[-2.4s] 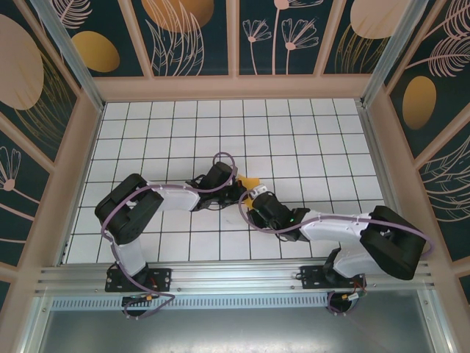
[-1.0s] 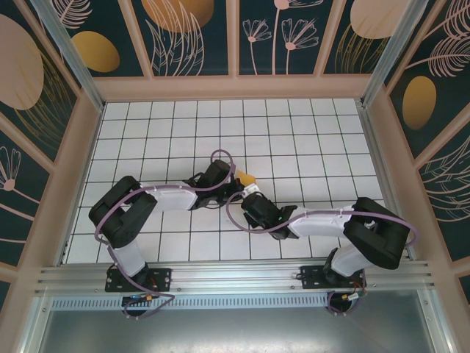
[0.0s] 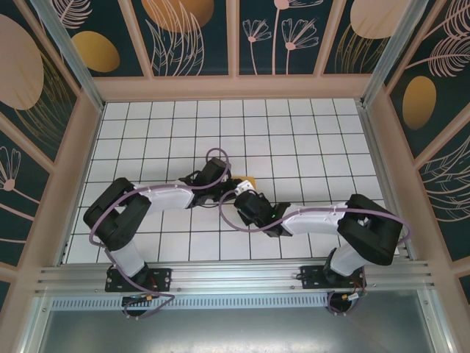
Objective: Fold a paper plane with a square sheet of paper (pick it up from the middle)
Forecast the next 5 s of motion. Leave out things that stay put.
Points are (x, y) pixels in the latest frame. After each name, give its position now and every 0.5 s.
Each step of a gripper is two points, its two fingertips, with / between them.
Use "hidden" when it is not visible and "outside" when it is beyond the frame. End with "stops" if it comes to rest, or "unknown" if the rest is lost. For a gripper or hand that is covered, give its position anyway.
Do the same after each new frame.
robot's left gripper: (235, 193)/(245, 190) (222, 185)/(235, 180) (229, 193)/(239, 188) (239, 197)/(248, 192) (246, 198)/(255, 193) (248, 196)/(257, 192) (249, 195)/(258, 192) (250, 195)/(258, 192) (250, 195)/(259, 191) stops
robot's right gripper: (248, 202)/(248, 202) (249, 205)/(250, 205) (251, 208)/(251, 208) (252, 208)/(252, 208) (251, 209)/(251, 209) (251, 211)/(256, 211) (253, 209)/(260, 210) (257, 214)/(263, 214) (261, 213)/(261, 213) (256, 211)/(256, 211) (256, 213)/(261, 213)

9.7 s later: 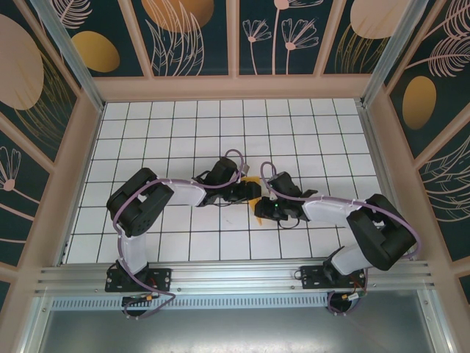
robot's right gripper: (256, 212)/(262, 213) (258, 213)/(262, 213) (258, 213)/(262, 214) (260, 210)/(263, 211) (254, 211)/(255, 211) (258, 216)/(258, 216) (258, 219)/(259, 219) (256, 219)/(256, 219) (256, 225)/(256, 225) (257, 217)/(258, 218) (256, 214)/(257, 215)

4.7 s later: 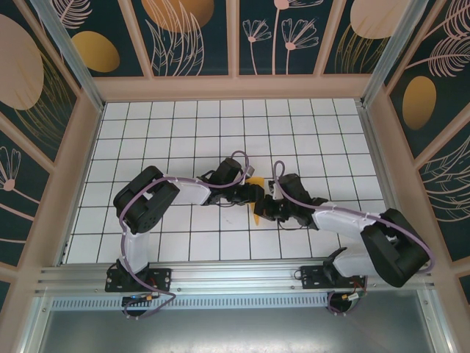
robot's left gripper: (257, 199)/(264, 197) (257, 199)/(264, 197) (257, 199)/(264, 197) (257, 199)/(265, 197) (255, 175)/(264, 172) (251, 193)/(257, 191) (251, 192)/(257, 189) (247, 185)/(253, 183) (240, 174)/(246, 172) (239, 169)/(244, 167) (250, 194)/(255, 192)
robot's right gripper: (253, 210)/(254, 211) (257, 216)/(258, 217) (257, 216)/(258, 216) (255, 216)/(256, 216) (254, 217)/(255, 217) stops

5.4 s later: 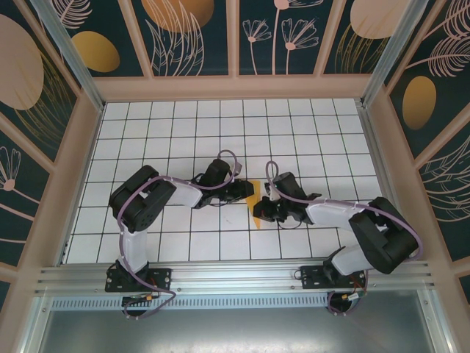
orange folded paper: (252, 198) (255, 201) (258, 210) (252, 202) (249, 199) stops
robot's left gripper: (250, 193)/(254, 191) (250, 193)/(254, 192) (249, 193)/(254, 192) (240, 176)/(248, 174) (246, 194)/(252, 192) (247, 196)/(252, 194) (247, 196)/(252, 194) (247, 196)/(251, 194) (247, 195)/(251, 194) (236, 186)/(247, 182) (235, 196)/(251, 194)
robot's right gripper: (253, 214)/(254, 214) (251, 215)/(252, 216) (257, 229)/(258, 229) (250, 220)/(251, 220) (248, 217)/(249, 217) (248, 216)/(250, 216) (251, 221)/(253, 221) (250, 221)/(252, 221) (256, 226)/(258, 227) (269, 200)/(277, 203) (273, 193)/(286, 200)

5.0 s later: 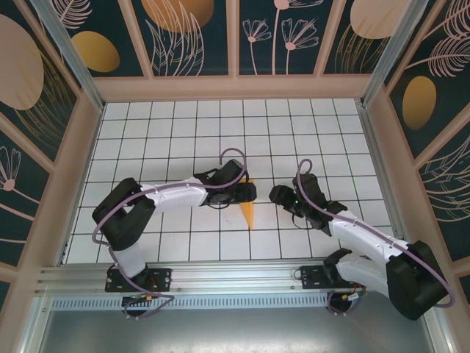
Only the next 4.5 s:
orange folded paper: (246, 198) (244, 197) (240, 201) (236, 199) (236, 199) (236, 200) (236, 199) (240, 191) (244, 183) (247, 177)
robot's left gripper: (235, 196)/(251, 194) (232, 198)/(238, 198) (229, 201)/(229, 201) (226, 199)/(227, 199) (227, 199)/(227, 199) (226, 201)/(226, 201) (226, 201)/(226, 201) (227, 202)/(227, 202) (219, 193)/(229, 190) (203, 192)/(214, 189)
robot's right gripper: (273, 193)/(286, 200) (272, 194)/(284, 201) (257, 196)/(268, 201) (238, 201)/(251, 204) (234, 200)/(248, 202) (231, 205)/(244, 208) (233, 209)/(243, 210) (235, 210)/(240, 210) (241, 190)/(241, 190) (247, 177)/(250, 177)

